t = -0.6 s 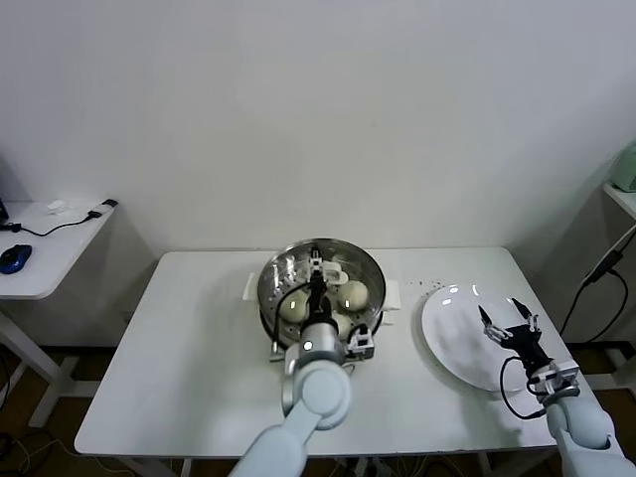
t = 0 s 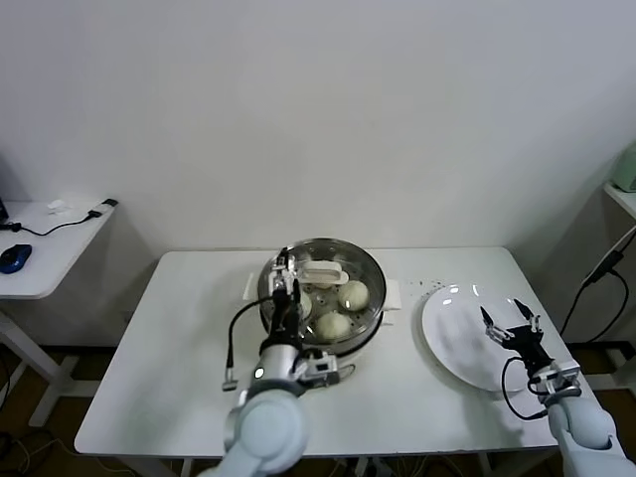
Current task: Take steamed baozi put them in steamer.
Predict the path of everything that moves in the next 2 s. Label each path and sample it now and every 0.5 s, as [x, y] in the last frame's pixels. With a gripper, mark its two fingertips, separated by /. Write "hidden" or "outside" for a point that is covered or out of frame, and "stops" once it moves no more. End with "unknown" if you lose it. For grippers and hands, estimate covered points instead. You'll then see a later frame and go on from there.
robot's left gripper: [288, 247]/[299, 278] [204, 268]/[234, 295] [164, 303]/[209, 318] [138, 326]/[185, 331] [135, 331]/[183, 337]

